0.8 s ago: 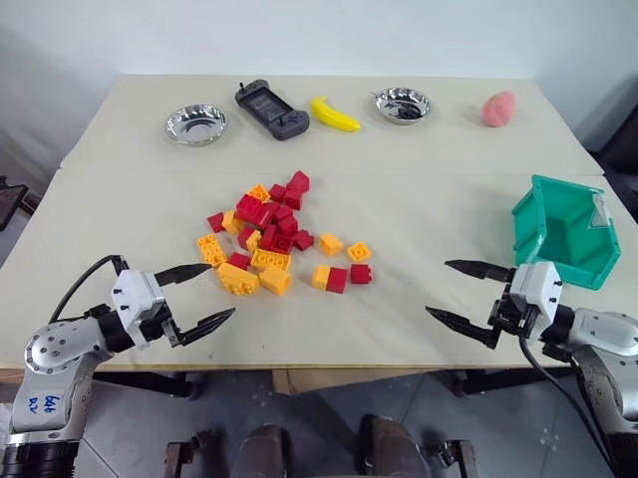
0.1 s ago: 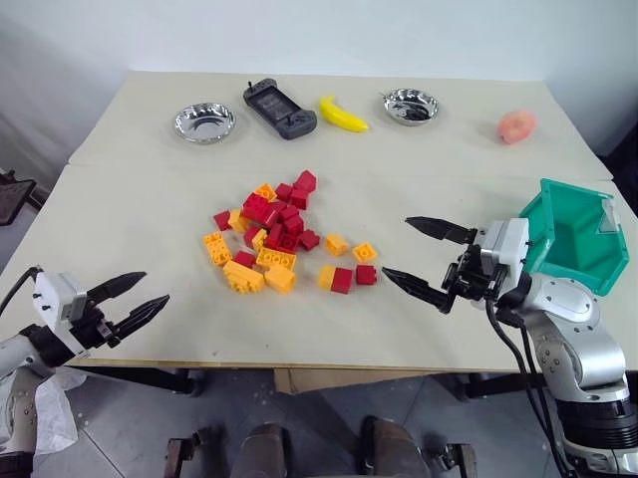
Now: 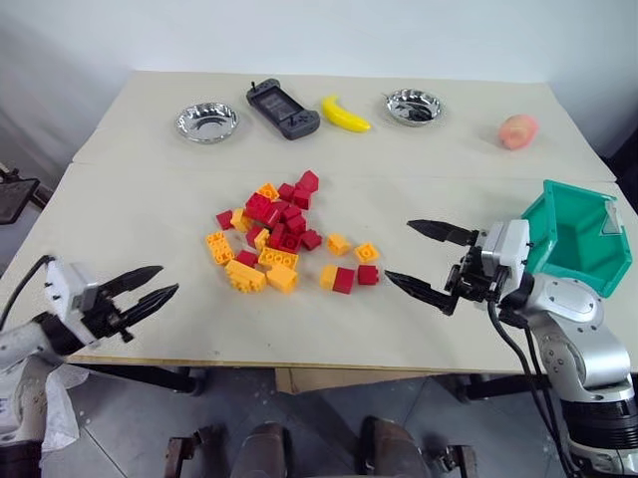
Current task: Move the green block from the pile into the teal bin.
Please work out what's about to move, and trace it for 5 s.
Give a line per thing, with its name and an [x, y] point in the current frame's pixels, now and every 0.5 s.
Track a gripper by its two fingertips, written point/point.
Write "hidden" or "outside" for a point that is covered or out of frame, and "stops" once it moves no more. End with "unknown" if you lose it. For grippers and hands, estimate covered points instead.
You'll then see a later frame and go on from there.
green block: hidden hidden [253, 204] [248, 205] [251, 205] [248, 206] [248, 205] [250, 205] [350, 245] [419, 269] [412, 262]
red stacked block piece: [260, 207] [255, 209] [232, 174] [219, 160] stops
small yellow block: [239, 220] hidden [230, 203] [221, 202] [220, 200] [218, 201] [227, 204] [228, 205] stops
left gripper: [163, 267]/[179, 285] [283, 235]/[287, 238] [269, 213]/[272, 217] [232, 216]/[236, 220] [168, 226]/[191, 242] [205, 191]/[234, 218] [239, 189]/[260, 212] [242, 194]/[260, 212] [346, 230]/[354, 255] [404, 243]/[405, 279] [331, 236]/[332, 281]
right gripper: [407, 223]/[384, 271] [412, 226]/[388, 272] [407, 227]/[381, 273] [403, 230]/[376, 275] [397, 232]/[372, 278] [398, 238]/[373, 283] [427, 241]/[396, 285] [434, 240]/[402, 283] [485, 256]/[445, 294] [519, 263]/[474, 298] [480, 247]/[447, 283]

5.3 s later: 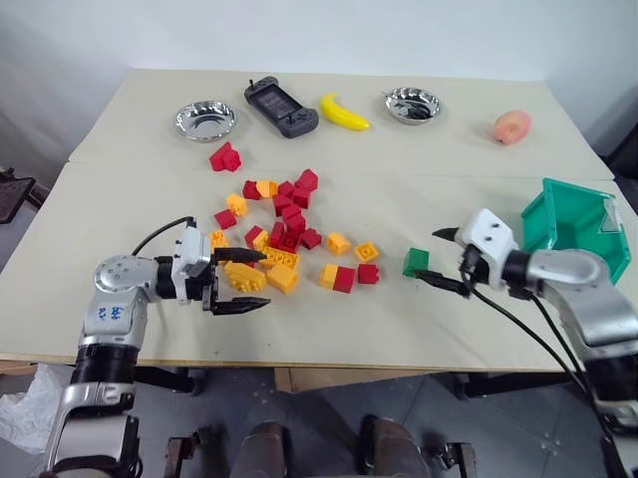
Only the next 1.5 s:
green block: [416, 263] [452, 242] [499, 218] [567, 222]
left gripper: [267, 256]/[271, 301] [283, 242]/[293, 288] [302, 228]/[317, 273] [314, 221]/[329, 265]
right gripper: [432, 234]/[414, 272] [462, 218]/[440, 247] [509, 203]/[482, 223] [593, 189]/[559, 204]

